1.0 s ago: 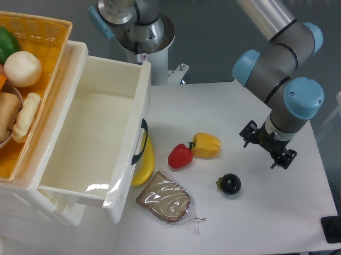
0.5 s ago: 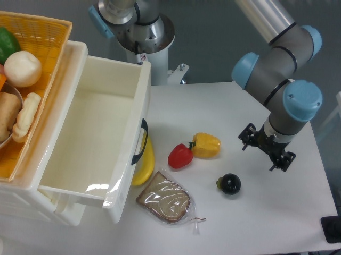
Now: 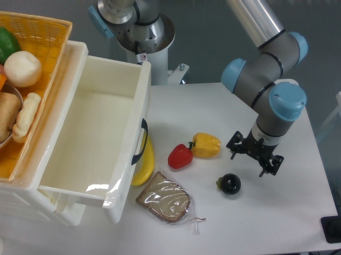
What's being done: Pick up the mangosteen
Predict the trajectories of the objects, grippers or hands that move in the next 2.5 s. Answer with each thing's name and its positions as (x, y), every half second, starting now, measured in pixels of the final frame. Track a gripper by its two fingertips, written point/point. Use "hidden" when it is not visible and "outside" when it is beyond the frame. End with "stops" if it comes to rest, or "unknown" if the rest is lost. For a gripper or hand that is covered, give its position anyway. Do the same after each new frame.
dark purple mangosteen: (230, 184) (230, 184) (230, 184) (234, 183) (243, 180) (251, 178)
gripper: (260, 174)/(235, 156) (254, 174)/(227, 163) (247, 182)/(220, 172) (243, 186)/(218, 178) (237, 183)/(230, 181) (257, 178)/(253, 176)

